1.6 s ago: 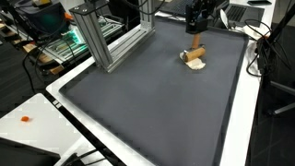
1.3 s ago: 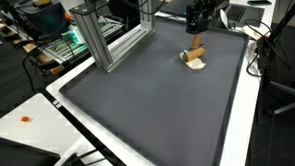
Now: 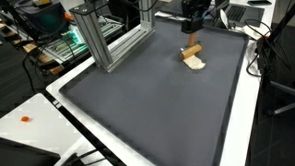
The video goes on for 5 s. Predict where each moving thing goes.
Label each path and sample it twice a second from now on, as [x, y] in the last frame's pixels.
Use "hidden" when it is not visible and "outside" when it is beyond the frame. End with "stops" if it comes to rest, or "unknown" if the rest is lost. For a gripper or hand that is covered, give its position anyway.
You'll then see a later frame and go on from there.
wooden dough roller: [191, 46] [189, 44] [188, 43] [184, 32] [179, 18] [173, 6] [158, 3] [148, 5] [143, 6] [139, 6] [137, 9]

